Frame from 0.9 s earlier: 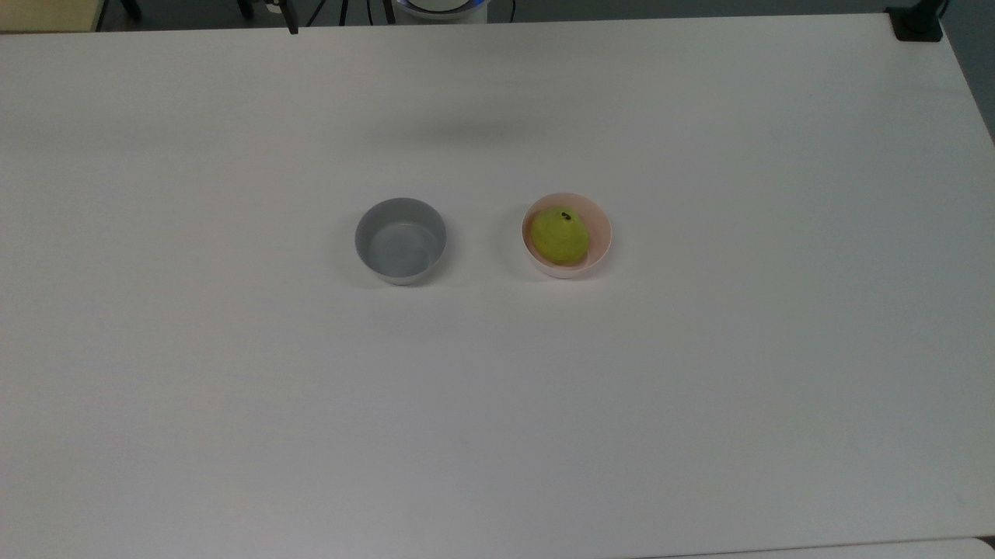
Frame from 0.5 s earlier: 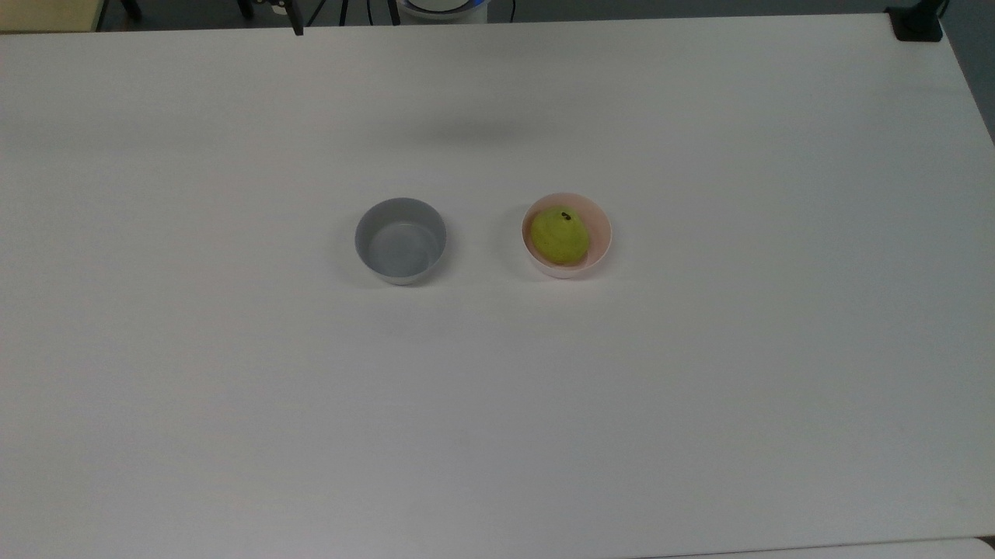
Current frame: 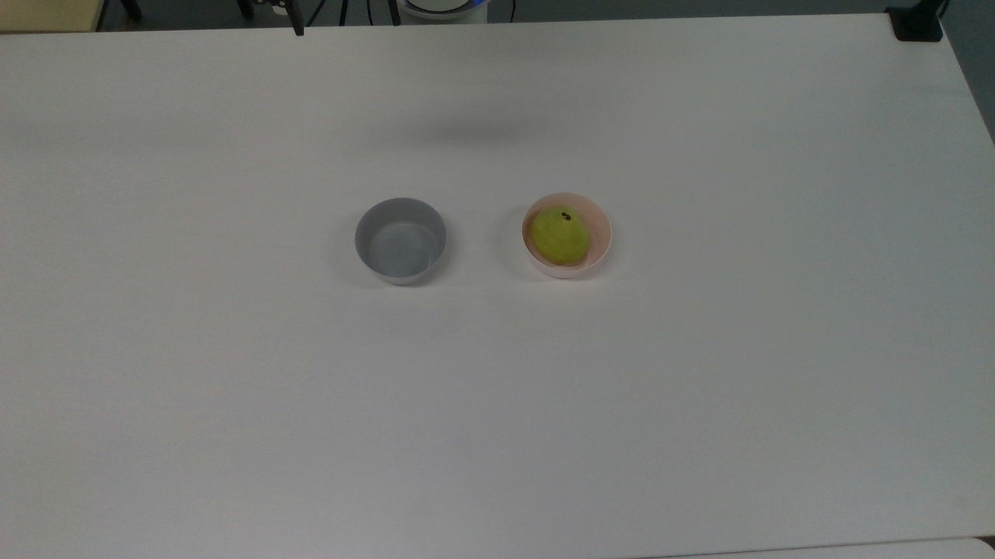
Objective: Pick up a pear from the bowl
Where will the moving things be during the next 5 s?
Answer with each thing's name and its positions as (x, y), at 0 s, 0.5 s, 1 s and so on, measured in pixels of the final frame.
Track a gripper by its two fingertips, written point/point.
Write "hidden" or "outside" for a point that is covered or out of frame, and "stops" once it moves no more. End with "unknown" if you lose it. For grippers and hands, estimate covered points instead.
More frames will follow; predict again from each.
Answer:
green pear: (560, 236) (560, 236) (560, 236) (560, 236) (560, 236) (560, 236) (561, 236) (553, 206) (523, 135) (475, 64) (383, 41)
gripper: (307, 34)/(393, 26) (350, 71)/(428, 43) (473, 131)/(547, 110) (520, 201)/(589, 182) (527, 223)/(592, 204) (530, 240)/(590, 221) (543, 239)/(579, 230) (538, 207)/(577, 197) (502, 131)/(546, 124) (453, 57)/(501, 50) (352, 35)/(401, 24)

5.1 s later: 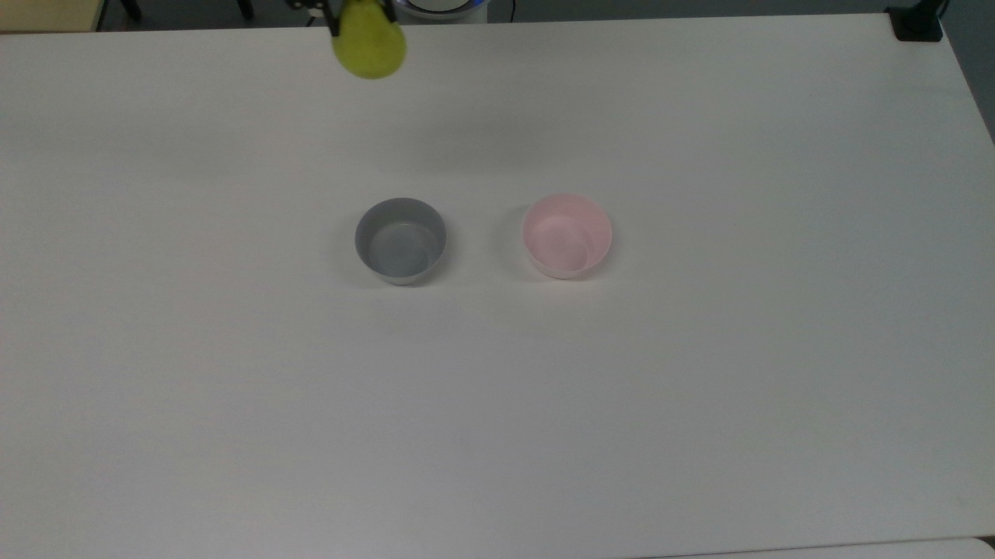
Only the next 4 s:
green pear: (368, 39) (258, 100) (210, 180) (209, 234) (216, 254) stops
gripper: (336, 34)/(385, 22) (208, 70)/(260, 63) (175, 187)/(222, 184) (174, 232)/(218, 230) (188, 254)/(230, 252) (171, 252)/(241, 248) (171, 195)/(249, 194) (202, 59)/(287, 61) (260, 33)/(344, 44)

